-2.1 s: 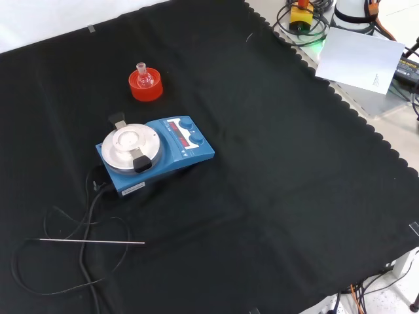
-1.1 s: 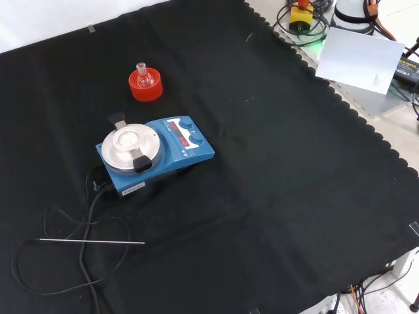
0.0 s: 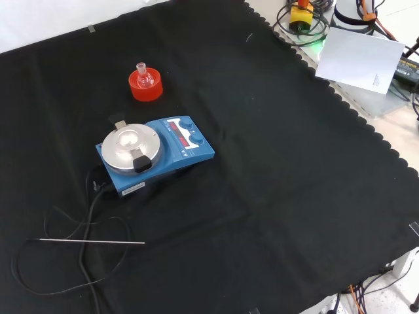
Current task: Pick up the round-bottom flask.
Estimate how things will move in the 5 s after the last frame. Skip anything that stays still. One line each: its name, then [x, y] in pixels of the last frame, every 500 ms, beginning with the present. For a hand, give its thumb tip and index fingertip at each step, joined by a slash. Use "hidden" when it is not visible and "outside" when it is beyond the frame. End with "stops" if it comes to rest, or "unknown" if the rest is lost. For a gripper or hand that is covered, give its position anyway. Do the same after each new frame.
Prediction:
white five-fingered robot hand: outside [124, 16]/[95, 7] [113, 23]/[86, 13] [114, 34]/[89, 22] [151, 52]/[128, 42] [160, 58]/[136, 46] [159, 65]/[136, 54] [158, 70]/[136, 59] [158, 73]/[136, 63] [156, 73]/[136, 63] [154, 71]/[143, 63]

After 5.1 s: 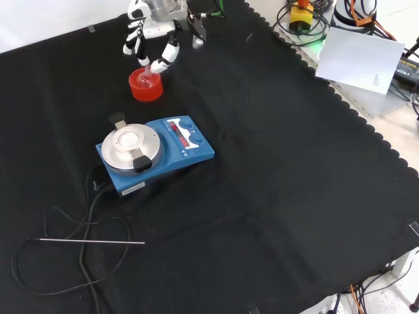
white five-fingered robot hand: [153, 70]/[145, 63] [155, 71]/[138, 61] [156, 69]/[134, 57] [164, 69]/[140, 56] [169, 71]/[143, 57] [173, 74]/[146, 60] [171, 77]/[144, 63] [167, 78]/[141, 65] [163, 78]/[140, 67] [161, 77]/[143, 67] [159, 76]/[144, 68]

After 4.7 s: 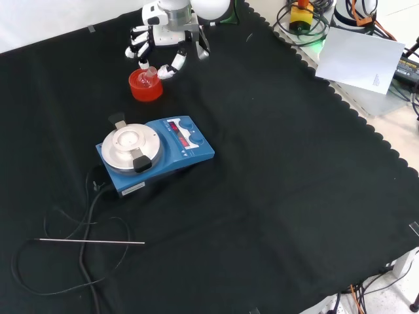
white five-fingered robot hand: [160, 76]/[145, 67] [158, 76]/[144, 68] [159, 78]/[141, 68] [157, 76]/[143, 69] [154, 75]/[146, 69] [153, 75]/[147, 71] [157, 82]/[143, 74] [161, 88]/[139, 77] [157, 90]/[136, 78] [153, 91]/[134, 80] [151, 91]/[134, 80]

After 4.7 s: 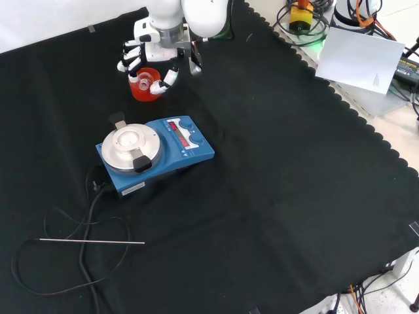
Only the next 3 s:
clear glass round-bottom flask: [145, 81] [145, 81] [144, 81] [143, 80] [140, 75] [145, 66] [147, 59]
white five-fingered robot hand: [153, 91]/[134, 80] [151, 90]/[135, 80] [149, 90]/[136, 80] [147, 88]/[136, 78] [146, 77]/[135, 67] [150, 67]/[139, 57] [154, 60]/[142, 49]

